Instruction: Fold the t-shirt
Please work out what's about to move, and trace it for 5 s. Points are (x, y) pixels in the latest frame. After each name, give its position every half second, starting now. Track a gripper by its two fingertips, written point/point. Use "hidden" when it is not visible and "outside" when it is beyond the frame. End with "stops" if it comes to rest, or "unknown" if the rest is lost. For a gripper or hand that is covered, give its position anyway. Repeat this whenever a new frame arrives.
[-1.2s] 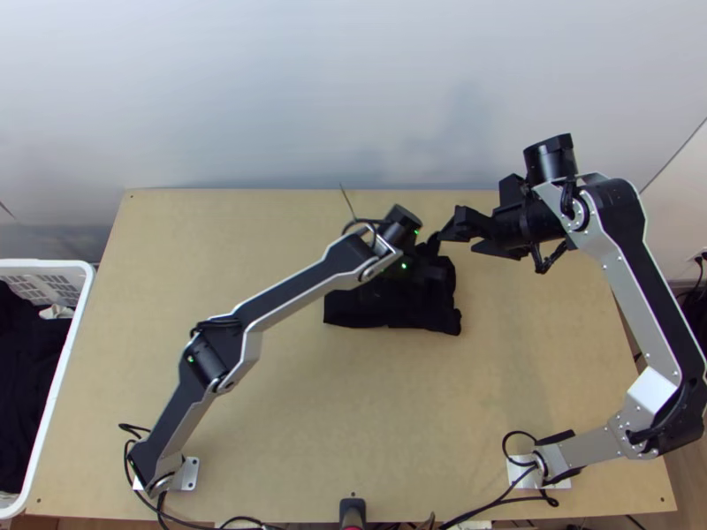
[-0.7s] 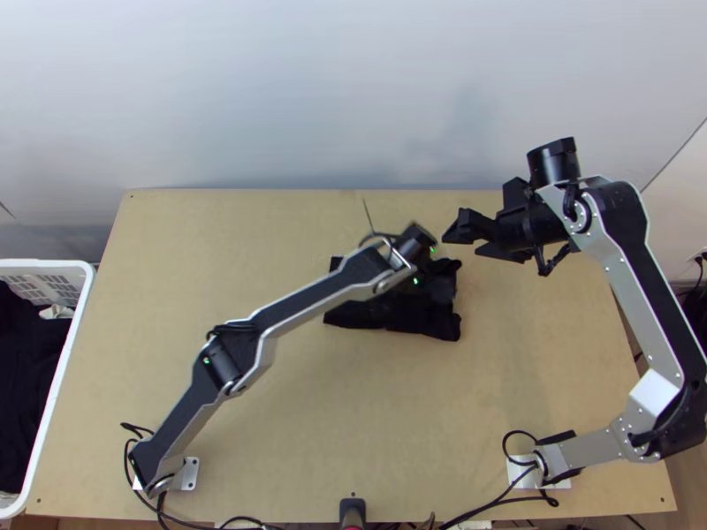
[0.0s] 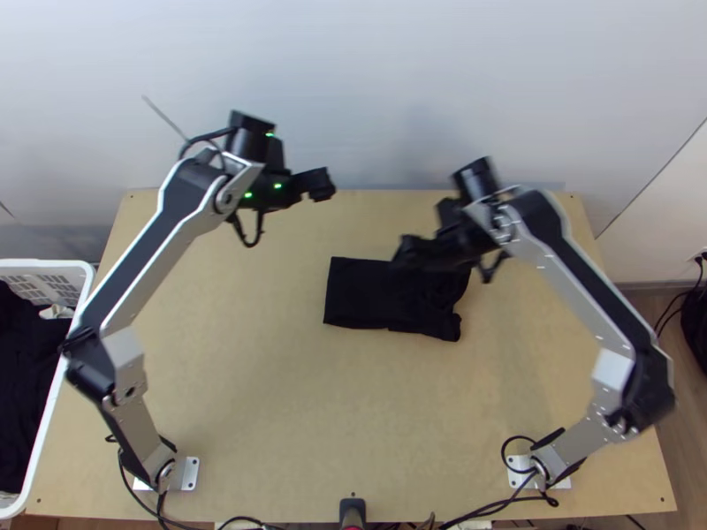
black t-shirt: (398, 294) (398, 294) (398, 294) (398, 294) (405, 292) (442, 282) (514, 263) (553, 250) (559, 246) stops
robot's left gripper: (306, 198)/(342, 190) (266, 219)/(302, 208) (247, 230)/(283, 219) (208, 244)/(245, 232) (191, 260)/(227, 245) (187, 267)/(224, 252) (182, 276)/(219, 261) (173, 283)/(210, 269) (149, 272)/(188, 258) (88, 272)/(138, 261) (95, 326)/(142, 316)
robot's right gripper: (389, 263)/(425, 268) (401, 307)/(435, 310) (411, 305)/(446, 304) (373, 296)/(408, 288) (381, 304)/(416, 295) (426, 291)/(462, 287) (508, 261)/(543, 270) (542, 240)/(575, 256) (542, 197)/(576, 213) (486, 217)/(528, 220) (480, 293)/(524, 289)

